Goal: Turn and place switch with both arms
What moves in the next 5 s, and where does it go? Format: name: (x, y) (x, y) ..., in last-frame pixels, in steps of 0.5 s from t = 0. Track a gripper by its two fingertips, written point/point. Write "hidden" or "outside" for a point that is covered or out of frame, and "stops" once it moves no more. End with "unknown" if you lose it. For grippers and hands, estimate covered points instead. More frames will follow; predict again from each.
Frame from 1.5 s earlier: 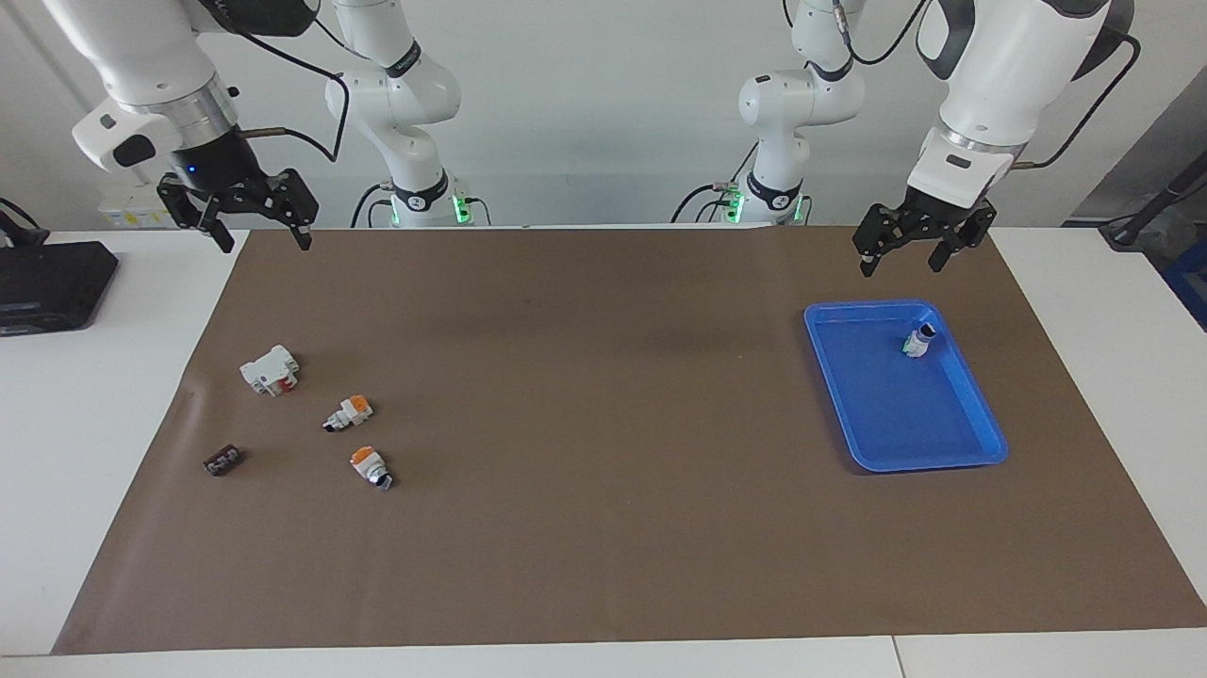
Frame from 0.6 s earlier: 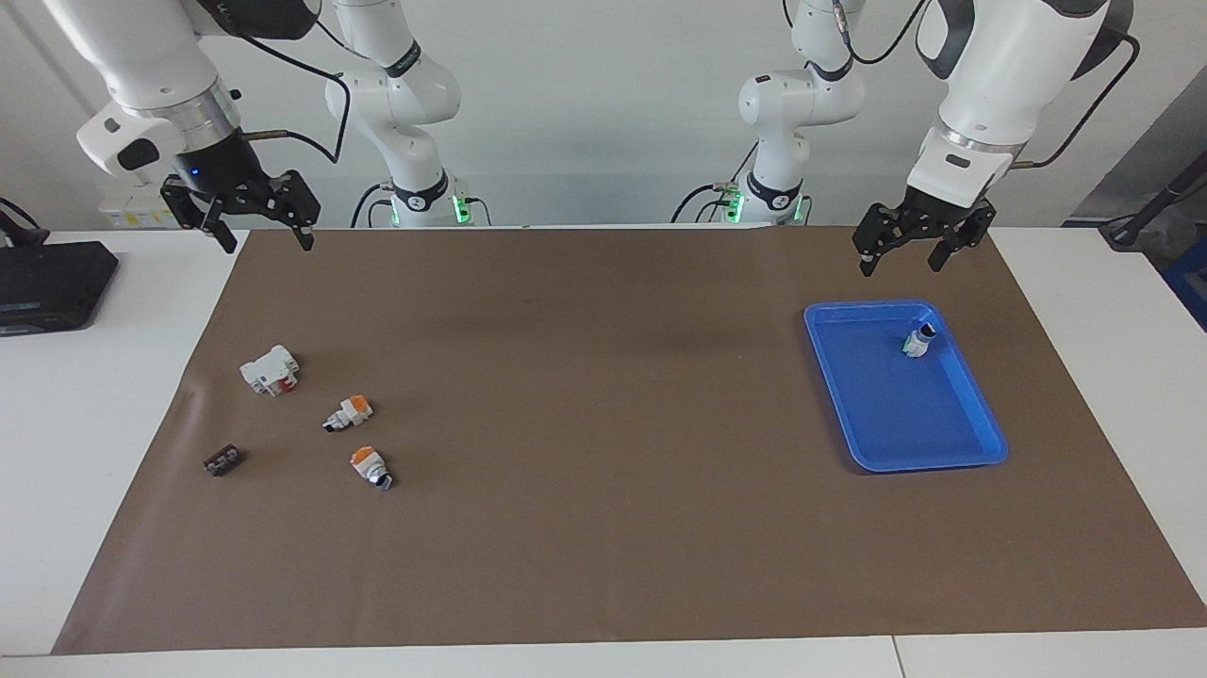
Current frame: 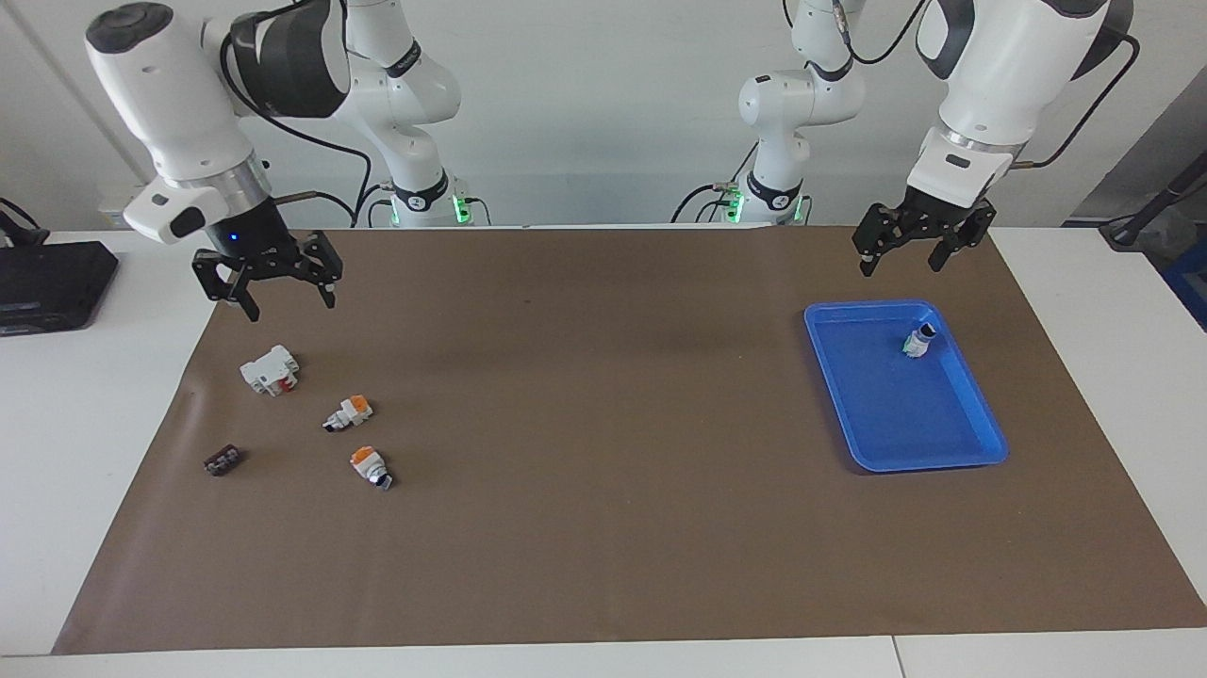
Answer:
white and orange switch with black knob: (372, 467) (372, 467) (372, 467) (372, 467) (372, 467) (373, 467) (405, 445) (536, 336) (630, 266) (670, 228) (670, 222)
robot's left gripper: (869, 271)/(933, 266) (869, 271)/(933, 266) (869, 271)/(933, 266) (869, 271)/(933, 266) (869, 271)/(933, 266) (869, 271)/(933, 266) (869, 271)/(933, 266) (869, 271)/(933, 266) (867, 272)/(931, 266) (862, 268)/(915, 270) (835, 238)/(872, 247)
robot's right gripper: (258, 318)/(329, 306) (309, 433)/(369, 407) (347, 483)/(397, 449) (354, 489)/(400, 453) (351, 486)/(387, 458) (365, 482)/(384, 465) (396, 466)/(411, 445) (527, 360)/(536, 338) (656, 284)/(664, 263) (669, 241)/(678, 221) (671, 240)/(680, 221)

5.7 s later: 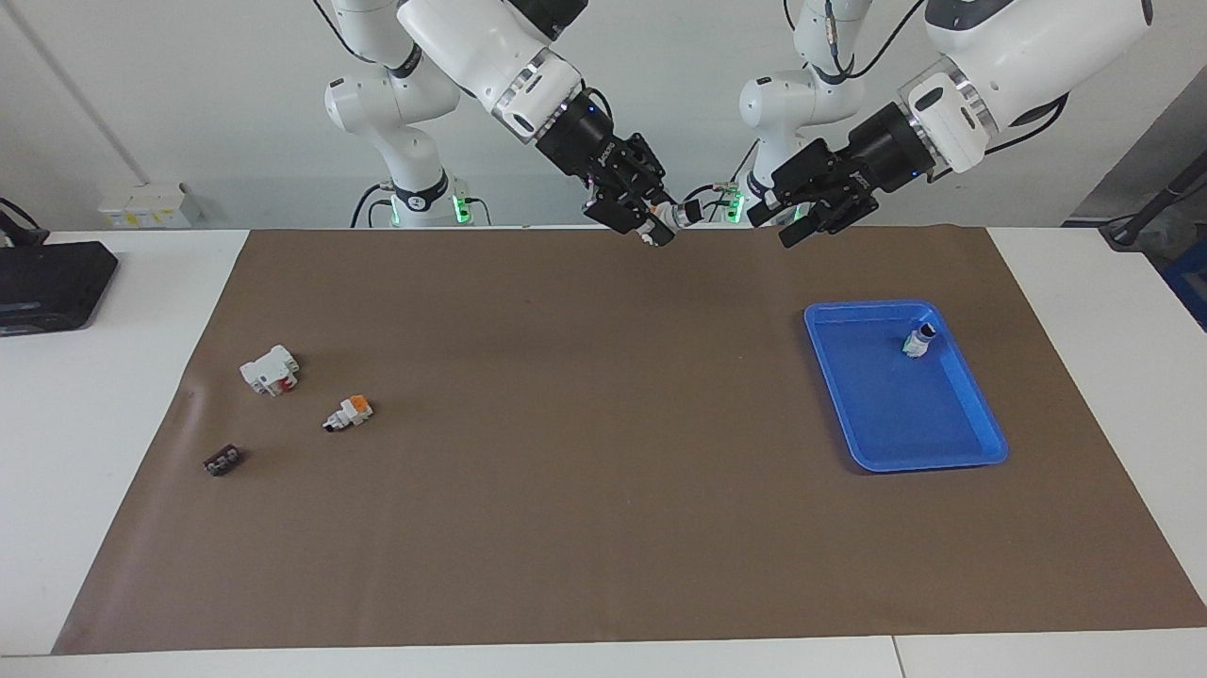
robot's left gripper: (758, 220)/(788, 240) (731, 216)/(758, 236) (706, 205)/(731, 225) (689, 190)/(712, 210) (693, 192)/(714, 210) (699, 198)/(719, 215) (687, 209)/(708, 226) (682, 216)/(699, 230) (686, 218)/(694, 224) stops

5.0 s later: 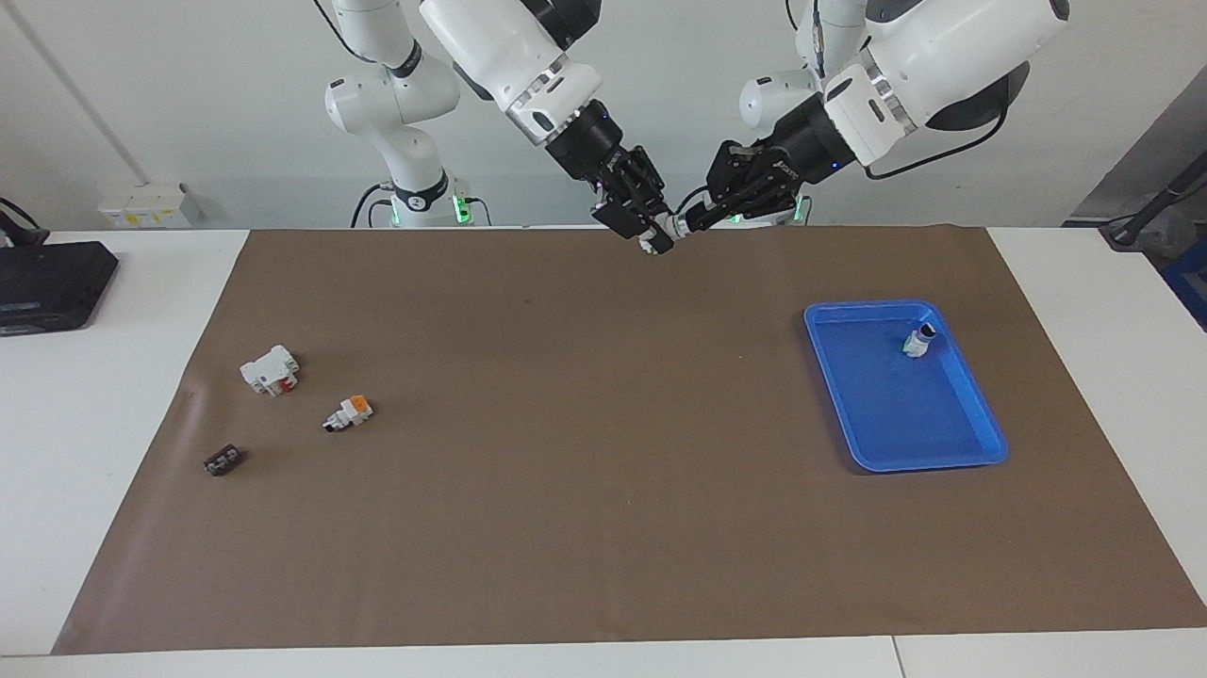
white and orange switch with black knob: (666, 234) (666, 234) (666, 234) (668, 235) (668, 235) (670, 246) (707, 271) (757, 301) (823, 307) (865, 329) (874, 350)
robot's left gripper: (693, 220)/(698, 223) (693, 221)/(697, 220) (695, 223)/(696, 219) (699, 226)/(699, 221) (699, 226)/(699, 221) (703, 233)/(703, 228) (714, 259)/(714, 254) (785, 292)/(785, 288) (862, 299)/(864, 296) (883, 319)/(886, 317) (895, 347)/(898, 345)
robot's right gripper: (670, 249)/(677, 232) (669, 248)/(676, 231) (669, 249)/(676, 231) (671, 250)/(678, 233) (671, 251)/(678, 233) (668, 249)/(684, 221) (654, 248)/(682, 204) (545, 308)/(586, 260) (397, 354)/(454, 314) (332, 352)/(403, 323) (318, 338)/(395, 316)

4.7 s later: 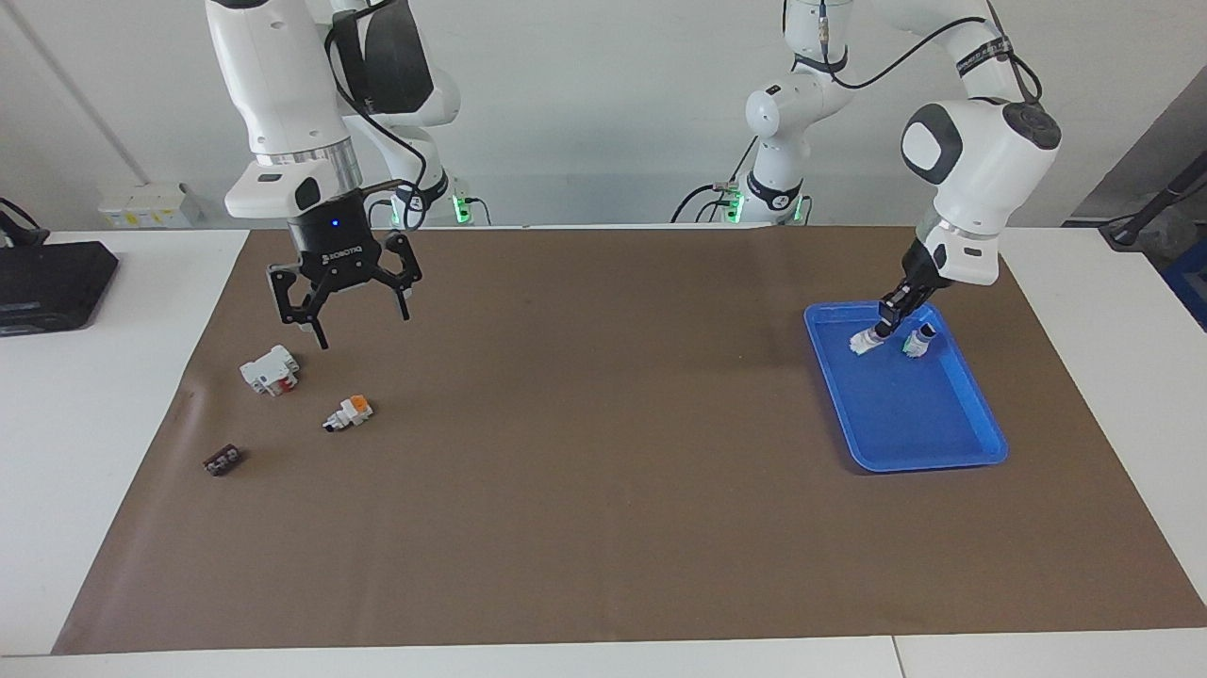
robot's left gripper: (886, 334)/(890, 332) (896, 352)/(900, 350) (901, 351)/(905, 350) (893, 352)/(924, 343) (864, 346)/(910, 343) (826, 308)/(880, 310) (822, 276)/(879, 276) (881, 271)/(938, 265) (882, 269)/(939, 263) (884, 267)/(939, 261) (863, 273)/(917, 269)
robot's right gripper: (326, 344)/(401, 319) (312, 336)/(389, 317) (271, 324)/(351, 310) (209, 252)/(286, 256) (212, 243)/(281, 251) (220, 242)/(288, 248) (237, 241)/(305, 246) stops

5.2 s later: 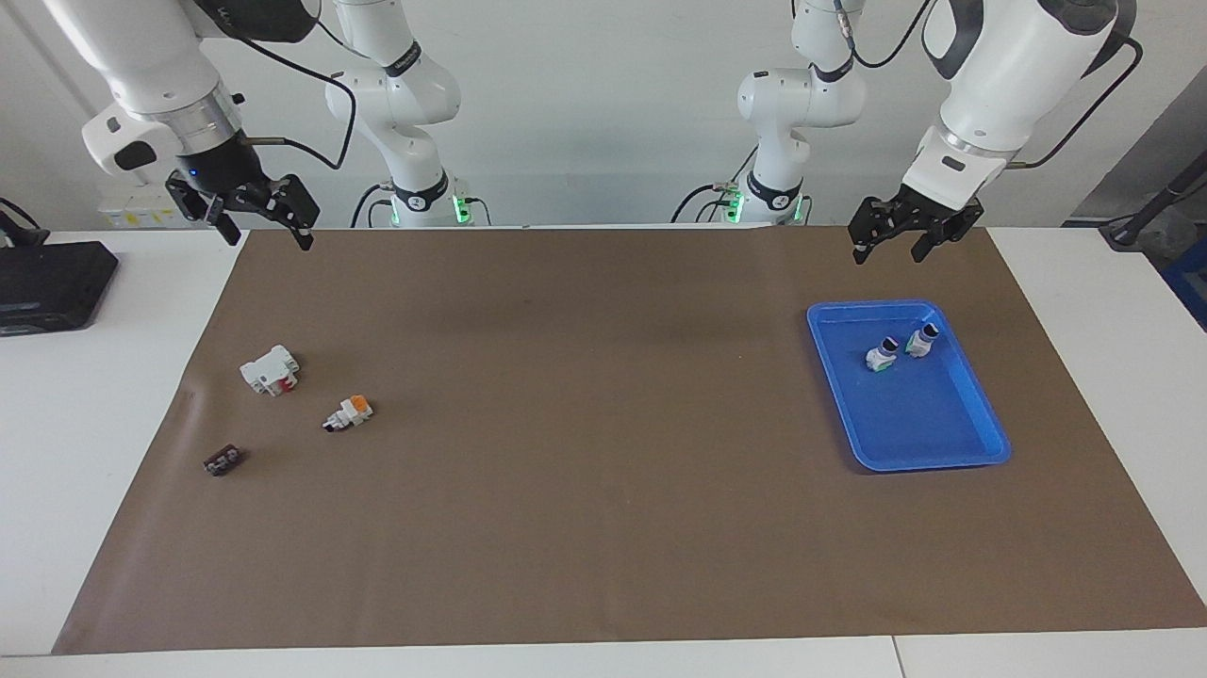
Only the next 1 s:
robot's left gripper: (859, 261)/(914, 259) (887, 247)/(947, 243) (909, 239)/(971, 234)

